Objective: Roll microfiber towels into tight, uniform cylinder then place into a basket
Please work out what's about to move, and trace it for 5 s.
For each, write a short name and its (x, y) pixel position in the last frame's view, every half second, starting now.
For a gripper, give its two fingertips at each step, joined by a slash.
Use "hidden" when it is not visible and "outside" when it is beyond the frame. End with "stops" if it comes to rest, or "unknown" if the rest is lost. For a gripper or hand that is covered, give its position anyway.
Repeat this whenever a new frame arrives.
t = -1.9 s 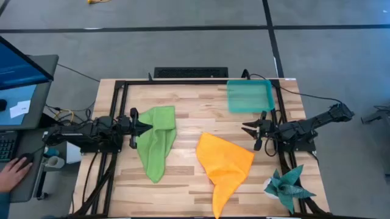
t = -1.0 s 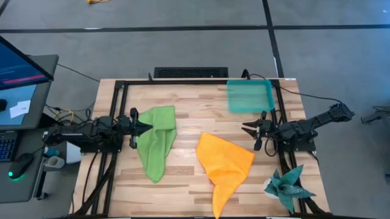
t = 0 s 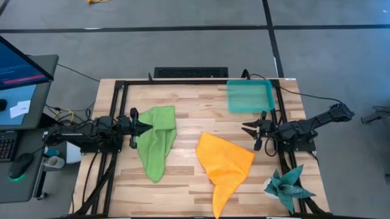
robot's left gripper: (153, 126)/(153, 126) (153, 126)/(153, 126) (153, 126)/(153, 126) (153, 126)/(153, 126) (153, 127)/(153, 127) (153, 128)/(153, 130) (152, 120)/(152, 127) (150, 124)/(149, 132) (165, 133)/(164, 141) (170, 147)/(169, 155) (162, 165)/(161, 172)

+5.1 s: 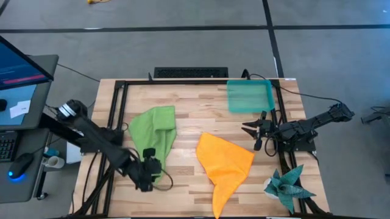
green microfiber towel: (154, 138) (154, 138) (154, 138) (155, 139) (156, 141) (158, 144) (158, 146) (159, 144) (159, 142) stops
robot's left gripper: (161, 169)/(161, 176) (159, 175)/(159, 182) (159, 173)/(160, 180) (160, 177)/(160, 178) (162, 178)/(162, 178) (162, 178)/(162, 178) (160, 179)/(160, 179) (161, 170)/(161, 170) (162, 161)/(162, 161) (164, 158)/(164, 158) (165, 156)/(165, 156)
robot's right gripper: (241, 128)/(242, 124) (241, 128)/(242, 124) (241, 128)/(242, 124) (241, 128)/(242, 124) (241, 128)/(242, 124) (241, 128)/(242, 124) (243, 129)/(243, 125) (242, 131)/(241, 127) (228, 143)/(228, 138) (207, 152)/(207, 147) (191, 163)/(192, 158)

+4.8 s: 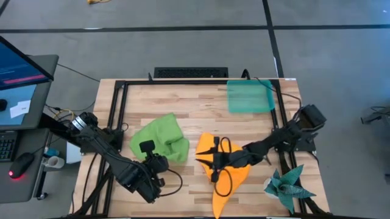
green microfiber towel: (160, 141) (160, 141) (161, 140) (162, 137) (163, 137) (164, 137) (165, 138) (167, 139) (161, 135) (157, 119) (160, 109)
robot's left gripper: (165, 156)/(165, 156) (165, 155)/(165, 156) (167, 152)/(167, 152) (169, 147)/(169, 147) (168, 148)/(168, 148) (163, 147)/(163, 147) (162, 148)/(162, 149) (151, 145)/(151, 145) (146, 128)/(146, 128) (135, 102)/(135, 102) (131, 79)/(131, 79)
robot's right gripper: (195, 159)/(196, 154) (187, 167)/(187, 161) (182, 162)/(182, 156) (186, 149)/(187, 145) (192, 144)/(193, 139) (196, 147)/(197, 143) (197, 147)/(197, 146) (197, 151)/(197, 151) (190, 129)/(190, 129) (188, 99)/(188, 99) (188, 81)/(188, 81)

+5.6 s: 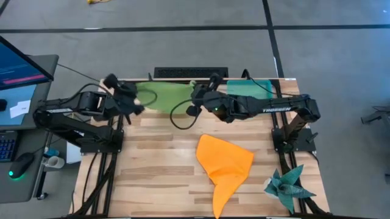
green microfiber towel: (165, 97) (169, 104) (167, 91) (165, 88) (171, 116) (170, 125) (170, 130) (169, 128) stops
robot's left gripper: (137, 84)/(137, 84) (141, 88)/(141, 88) (135, 70)/(135, 70) (133, 79)/(133, 79) (137, 120)/(137, 120) (139, 142)/(139, 142) (140, 132)/(140, 132) (139, 122)/(139, 122) (144, 117)/(144, 117) (145, 115)/(145, 115) (144, 114)/(144, 114)
robot's right gripper: (193, 83)/(193, 83) (191, 88)/(191, 88) (195, 72)/(195, 72) (192, 86)/(192, 86) (194, 133)/(194, 133) (195, 158)/(195, 158) (196, 142)/(196, 141) (194, 134)/(194, 133) (198, 124)/(198, 124) (198, 122)/(198, 122) (198, 120)/(198, 120)

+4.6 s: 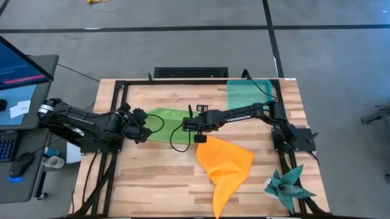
robot's left gripper: (145, 115)/(145, 115) (144, 114)/(145, 115) (143, 116)/(146, 120) (154, 122)/(156, 126) (159, 126)/(160, 130) (157, 122)/(158, 126) (158, 119)/(158, 119) (161, 125)/(161, 125) (159, 123)/(160, 127) (158, 121)/(159, 126) (158, 119)/(159, 122)

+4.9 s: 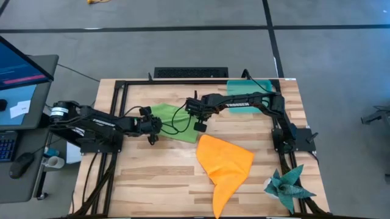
robot's left gripper: (157, 118)/(158, 123) (157, 119)/(157, 119) (157, 109)/(157, 109) (156, 104)/(156, 104) (156, 101)/(157, 103) (153, 100)/(155, 103) (157, 115)/(158, 119) (156, 124)/(157, 128) (157, 118)/(160, 121) (154, 121)/(156, 124) (151, 123)/(153, 126)
robot's right gripper: (200, 117)/(200, 116) (201, 119)/(201, 119) (200, 113)/(200, 113) (200, 108)/(200, 108) (200, 107)/(201, 105) (201, 107)/(204, 101) (211, 116)/(213, 110) (207, 131)/(208, 125) (192, 131)/(193, 127) (193, 130)/(194, 129) (193, 140)/(193, 140)

